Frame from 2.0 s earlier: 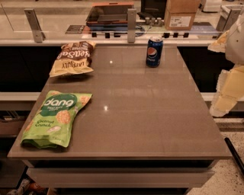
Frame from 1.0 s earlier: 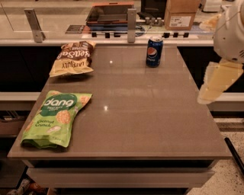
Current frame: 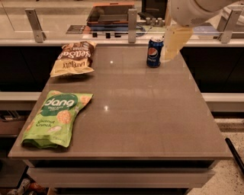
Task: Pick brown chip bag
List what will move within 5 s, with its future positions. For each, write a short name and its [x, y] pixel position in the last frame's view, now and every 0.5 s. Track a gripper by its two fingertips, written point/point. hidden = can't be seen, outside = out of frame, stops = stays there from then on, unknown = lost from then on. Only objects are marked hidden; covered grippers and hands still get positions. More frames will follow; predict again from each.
robot gripper: [164, 60]/[164, 0] [155, 51]/[153, 0] [145, 51]/[140, 2] [136, 54]/[127, 4] [127, 58]/[113, 7] [114, 62]/[101, 13] [103, 68]/[92, 20] [93, 74]/[84, 28] [85, 78]/[82, 33] [80, 81]/[81, 37] [77, 81]/[81, 37]

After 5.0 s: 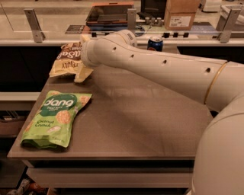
brown chip bag: [73, 59] [73, 59] [73, 59] [73, 59] [73, 59] [73, 56] [73, 52] [74, 51] [74, 49] [74, 45] [73, 39]
robot gripper: [77, 81]/[81, 37] [77, 81]/[82, 37] [77, 81]/[83, 36] [77, 81]/[82, 38] [77, 80]/[81, 39] [77, 72]/[81, 42] [77, 63]/[80, 45] [77, 61]/[80, 47] [76, 55]/[79, 43] [76, 46]/[78, 35] [74, 37]/[76, 26]

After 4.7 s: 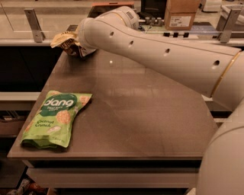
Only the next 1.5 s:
brown chip bag: [74, 43] [73, 38] [71, 30] [70, 20]
robot gripper: [75, 43]/[77, 32] [73, 34]/[75, 23] [71, 24]/[72, 14] [71, 14]/[72, 4]

